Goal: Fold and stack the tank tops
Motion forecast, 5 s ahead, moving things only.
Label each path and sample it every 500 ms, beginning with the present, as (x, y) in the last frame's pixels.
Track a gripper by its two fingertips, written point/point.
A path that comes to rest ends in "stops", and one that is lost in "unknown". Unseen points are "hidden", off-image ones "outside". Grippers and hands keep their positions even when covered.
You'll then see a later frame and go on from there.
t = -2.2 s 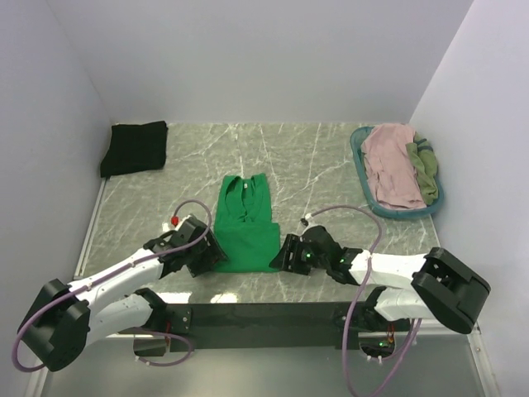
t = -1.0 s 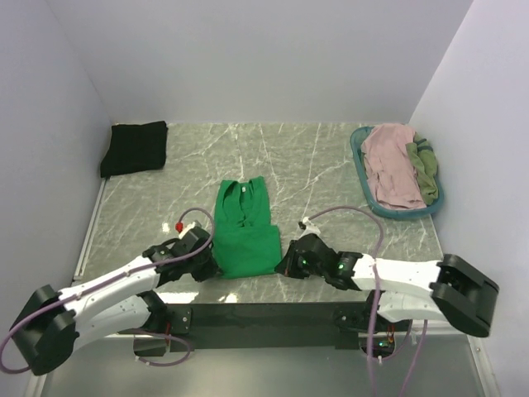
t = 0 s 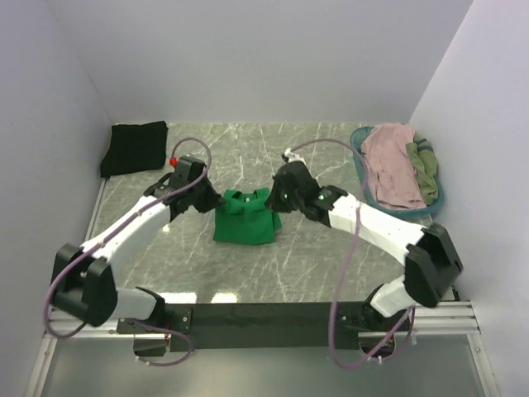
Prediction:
green tank top: (246, 218) (239, 200) (239, 200) (239, 200) (242, 202) (247, 204) stops
robot's left gripper: (223, 201)/(223, 201) (214, 179)/(226, 166) (196, 176)/(212, 161) (205, 215)/(225, 202) (209, 220)/(230, 209) (203, 210)/(225, 198) (214, 194)/(232, 182) (211, 189)/(229, 177) (222, 184)/(236, 173) (214, 176)/(229, 163) (201, 214)/(221, 201)
robot's right gripper: (267, 203)/(267, 203) (258, 178)/(268, 181) (262, 182)/(275, 184) (261, 214)/(269, 215) (262, 218)/(262, 218) (278, 217)/(278, 217) (272, 196)/(278, 197) (246, 188)/(250, 190) (250, 179)/(252, 182) (251, 181)/(254, 185) (255, 181)/(258, 183)

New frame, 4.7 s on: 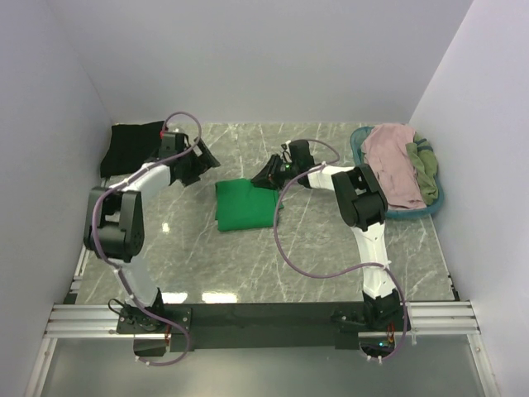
green tank top: (247, 204) (251, 200) (254, 199) (256, 198) (251, 191) (212, 162) (175, 146) (157, 138) (150, 125) (139, 134) (129, 146)
robot's left gripper: (201, 179)/(219, 165) (211, 216)/(232, 203) (225, 201)/(245, 190) (239, 199)/(252, 192) (244, 192)/(244, 192) (190, 157)/(190, 157) (158, 133)/(159, 133) (144, 126)/(145, 125) (146, 116)/(147, 115) (124, 117)/(125, 117) (101, 151)/(121, 135)
robot's right gripper: (252, 182)/(255, 185) (258, 180)/(261, 183) (260, 179)/(264, 181) (261, 179)/(264, 181) (258, 170)/(267, 176) (282, 138)/(292, 143) (283, 167)/(292, 172) (282, 171)/(292, 175) (281, 171)/(291, 175) (281, 171)/(291, 175) (277, 175)/(287, 179)

